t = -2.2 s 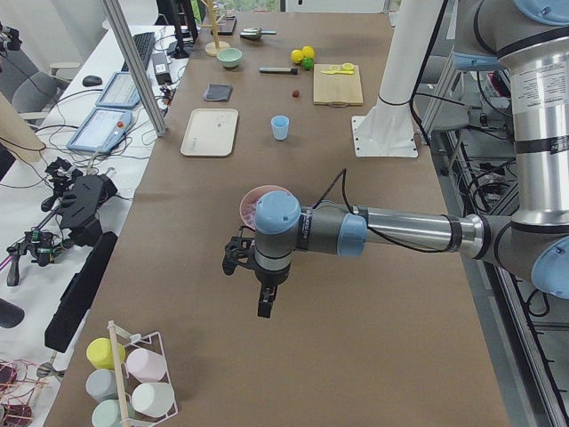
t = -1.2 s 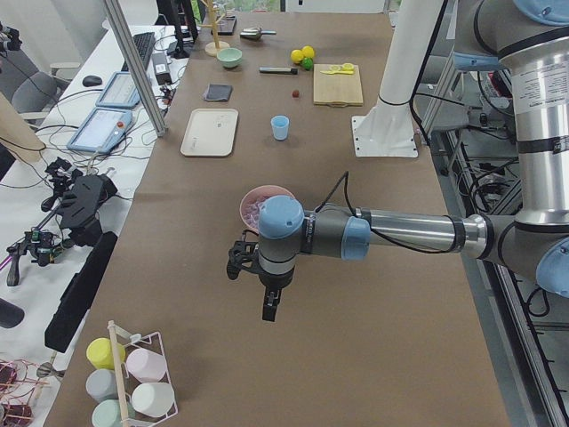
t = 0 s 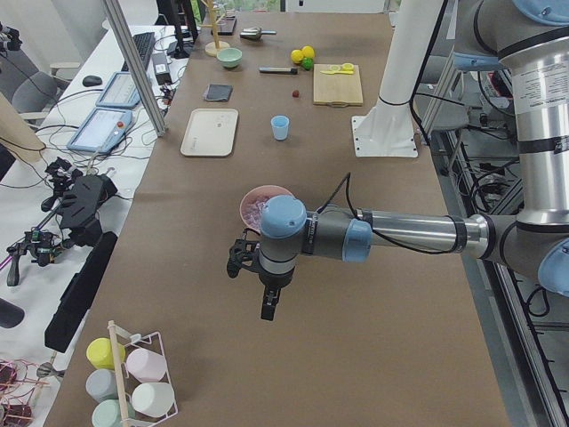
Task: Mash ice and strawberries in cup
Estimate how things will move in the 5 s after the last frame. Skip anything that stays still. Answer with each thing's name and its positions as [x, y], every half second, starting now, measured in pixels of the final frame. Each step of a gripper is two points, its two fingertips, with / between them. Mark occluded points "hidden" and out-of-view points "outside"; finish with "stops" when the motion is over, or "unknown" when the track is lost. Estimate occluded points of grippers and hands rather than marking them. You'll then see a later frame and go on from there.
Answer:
robot's left gripper: [268, 316]/[276, 285] [265, 313]/[273, 282] [264, 301]/[273, 271] [259, 266]/[269, 239] [262, 235]/[269, 211] [274, 221]/[279, 200] [281, 215]/[284, 195] [284, 216]/[288, 198] [283, 218]/[290, 202] [283, 220]/[290, 205] [286, 224]/[293, 209]

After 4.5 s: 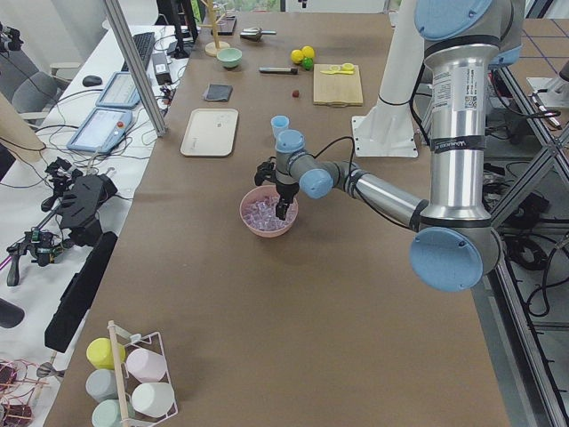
clear ice cube: [281, 221] [281, 222] [282, 222] [282, 219] [281, 215] [280, 209] [277, 179] [273, 148] [265, 126] [238, 145] [235, 150]
robot's left gripper: [283, 220]/[290, 204] [286, 224]/[293, 208] [286, 225]/[293, 210] [286, 226]/[292, 211] [287, 224]/[290, 217] [283, 210]/[285, 203] [268, 165]/[269, 158] [272, 129]/[272, 123] [271, 122]/[270, 117] [275, 125]/[274, 114] [275, 126]/[274, 111]
robot's right gripper: [304, 7]/[300, 1] [304, 7]/[300, 1] [304, 7]/[300, 1] [304, 7]/[300, 1] [304, 7]/[300, 2] [304, 7]/[301, 2] [302, 7]/[298, 2] [293, 9]/[290, 4] stops

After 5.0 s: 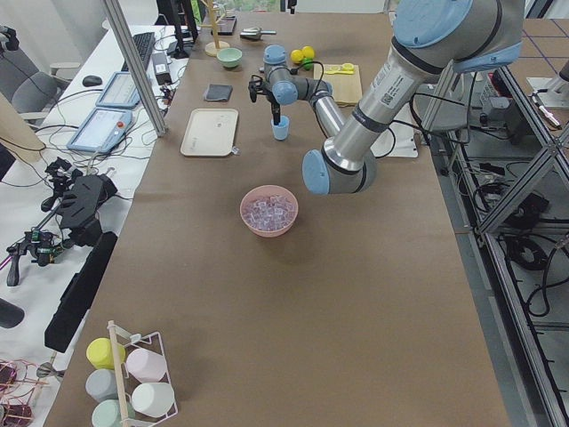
robot's left gripper: [275, 126]/[274, 111] [269, 143]/[270, 127] [274, 182]/[273, 165] [279, 203]/[275, 189] [282, 207]/[277, 193] [286, 209]/[281, 197] [289, 209]/[284, 197] [288, 212]/[282, 198] [286, 209]/[284, 203] [286, 203]/[286, 203] [287, 203]/[285, 199]

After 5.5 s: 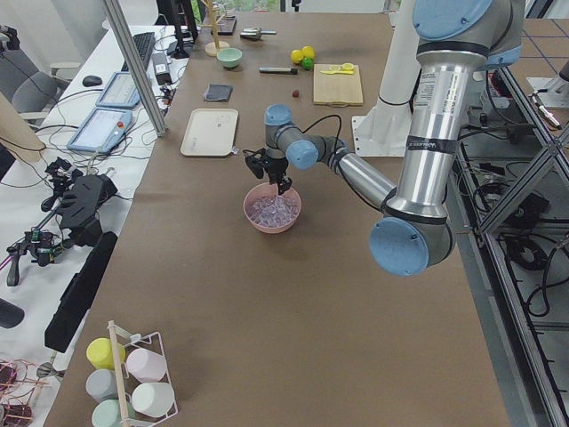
clear ice cube: [279, 201] [279, 201] [279, 201] [279, 201] [279, 201] [279, 201] [279, 201] [279, 201] [279, 201] [279, 199] [276, 172]
robot's left gripper: [281, 195]/[273, 185] [274, 198]/[264, 189] [269, 199]/[257, 191] [271, 198]/[257, 193] [279, 194]/[265, 189] [284, 197]/[269, 193] [284, 199]/[270, 195] [286, 200]/[272, 197] [286, 203]/[274, 200] [283, 203]/[277, 201] [283, 190]/[277, 189]

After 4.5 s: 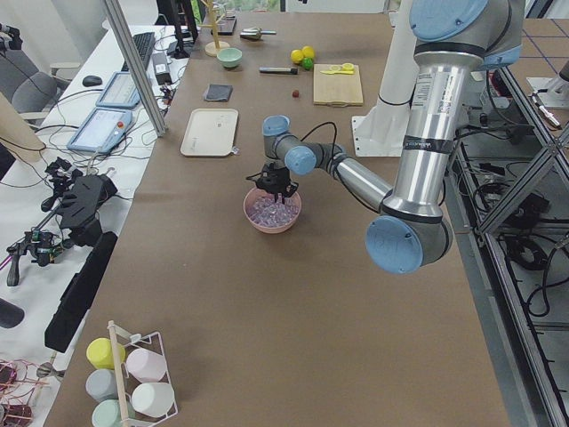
clear ice cube: [279, 201] [276, 174] [273, 146] [277, 134] [281, 124] [284, 118] hidden hidden hidden hidden hidden
robot's left gripper: [283, 203]/[277, 202] [283, 191]/[277, 190] [277, 152]/[271, 150] [285, 120]/[280, 118] [288, 117]/[284, 114] [285, 120]/[281, 117] [288, 120]/[280, 114] [284, 120]/[273, 107] [279, 140]/[273, 126] [280, 168]/[282, 153] [280, 198]/[282, 180]

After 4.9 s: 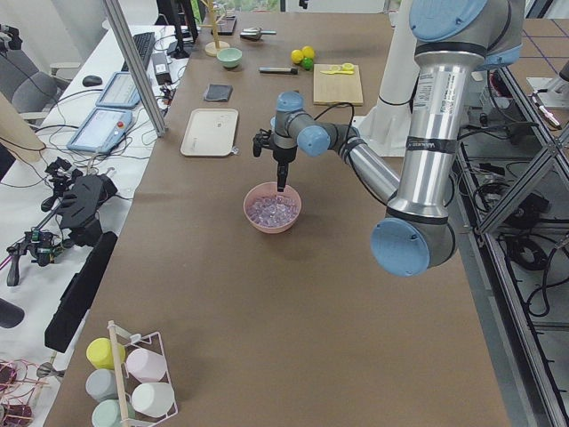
clear ice cube: [281, 213] [281, 213] [281, 213] [281, 213] [281, 213] [281, 207] [281, 197] [277, 174] [271, 141] [275, 133] [279, 125]
robot's left gripper: [280, 191]/[282, 174] [280, 207]/[281, 189] [280, 213]/[279, 196] [282, 215]/[279, 199] [283, 216]/[279, 202] [283, 213]/[280, 204] [286, 203]/[283, 194] [278, 177]/[276, 169] [275, 138]/[272, 130] [278, 120]/[275, 113] [283, 121]/[280, 114]

